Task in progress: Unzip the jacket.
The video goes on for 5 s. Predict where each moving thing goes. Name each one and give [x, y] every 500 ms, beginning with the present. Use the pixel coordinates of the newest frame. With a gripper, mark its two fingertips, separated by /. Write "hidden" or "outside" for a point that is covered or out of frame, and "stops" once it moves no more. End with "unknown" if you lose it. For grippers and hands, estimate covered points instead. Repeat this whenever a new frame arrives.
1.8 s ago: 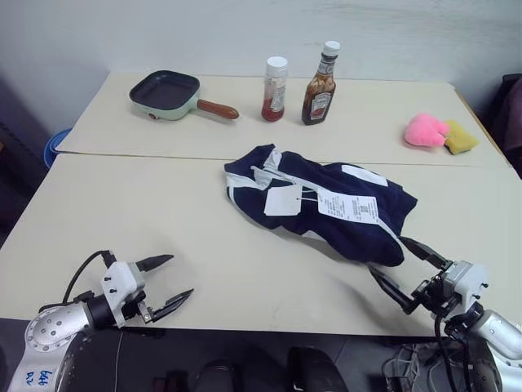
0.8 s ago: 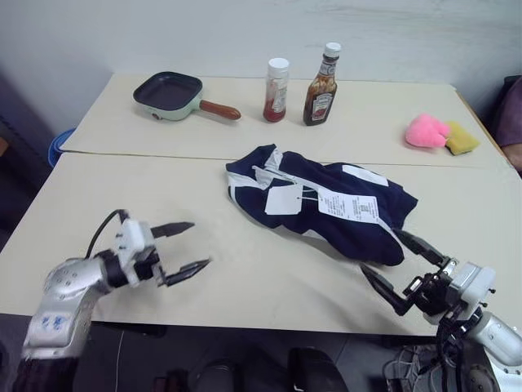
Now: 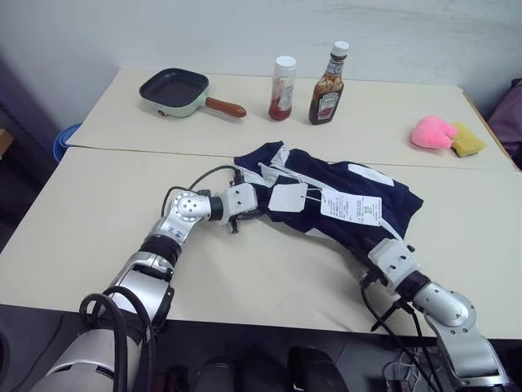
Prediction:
navy zip-up jacket: [329, 203] [318, 236] [306, 269] [306, 279] [308, 282] [310, 285] [310, 286] [311, 287] [313, 287] [314, 287] [310, 287]
left gripper: [272, 194]/[270, 212] [249, 255]/[249, 270] [226, 316]/[228, 328] [229, 316]/[229, 335] [238, 291]/[235, 321] [247, 266]/[242, 307] [248, 258]/[242, 301] [245, 254]/[240, 296] [252, 255]/[246, 295] [259, 256]/[252, 295] [259, 258]/[254, 295]
right gripper: [360, 231]/[347, 245] [363, 272]/[356, 284] [366, 312]/[364, 322] [361, 320]/[359, 332] [350, 304]/[347, 320] [340, 288]/[335, 309] [323, 289]/[316, 302] [306, 291]/[304, 295] [373, 282]/[372, 286] [437, 280]/[436, 284] [512, 283]/[512, 287]

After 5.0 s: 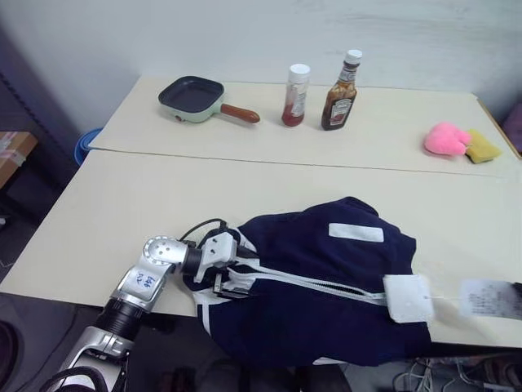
navy zip-up jacket: [310, 287] [313, 287] [314, 287] [314, 287] [318, 286] [316, 286] [314, 287] [320, 290] [325, 290] stops
left gripper: [259, 258]/[254, 295] [255, 259]/[250, 297] [253, 260]/[247, 298] [251, 260]/[245, 297] [249, 260]/[246, 297] [245, 262]/[245, 299] [248, 261]/[249, 300] [265, 261]/[265, 303] [279, 266]/[282, 307] [284, 260]/[287, 300] [281, 256]/[285, 295]
right gripper: [512, 283]/[512, 287] outside outside outside outside outside outside [488, 276]/[466, 315] [466, 285]/[451, 311] [445, 289]/[439, 306] [440, 290]/[438, 299]

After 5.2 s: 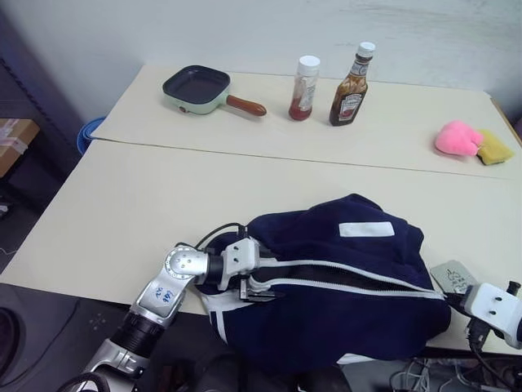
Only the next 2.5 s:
right gripper: [444, 293]/[444, 299] [452, 289]/[445, 304] [458, 288]/[449, 304] [464, 282]/[464, 286] [484, 252]/[482, 257] [488, 272]/[478, 280]

